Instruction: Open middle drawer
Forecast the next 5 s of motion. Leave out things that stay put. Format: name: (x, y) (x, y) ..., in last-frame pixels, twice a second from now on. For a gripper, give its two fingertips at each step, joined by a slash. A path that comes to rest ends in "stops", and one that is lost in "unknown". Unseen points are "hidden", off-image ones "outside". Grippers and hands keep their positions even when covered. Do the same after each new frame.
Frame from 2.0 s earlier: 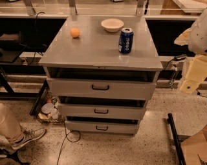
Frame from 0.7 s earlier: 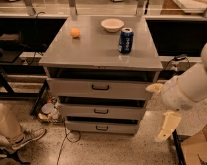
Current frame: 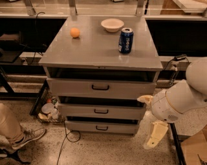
robot gripper: (137, 99)/(146, 148) (136, 99)/(145, 144) (137, 101)/(145, 141) (138, 103)/(144, 138) (136, 106)/(140, 140) (134, 109)/(136, 141) (131, 108)/(132, 139) (129, 105)/(129, 135) (126, 104)/(126, 132) (125, 104)/(124, 131) (125, 109)/(124, 130)

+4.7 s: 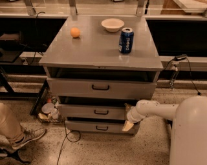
grey drawer with black handle: (102, 109) (101, 112) (101, 114) (101, 116) (101, 117) (100, 119) (100, 122) (99, 124) (99, 124) (99, 125) (99, 126)
robot gripper: (125, 104)/(123, 131) (125, 111)/(124, 130) (126, 118)/(125, 130) (126, 123)/(126, 130) (128, 125)/(128, 131) (130, 128)/(129, 135) (132, 134)/(132, 142) (134, 139)/(133, 146) (134, 140)/(133, 147) (134, 141)/(133, 149) (134, 143)/(134, 151)

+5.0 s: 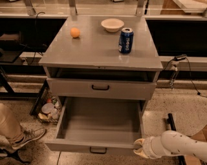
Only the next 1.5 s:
robot gripper: (134, 143)/(134, 151) (138, 135)/(137, 153) (142, 126)/(140, 156) (145, 121)/(142, 158)

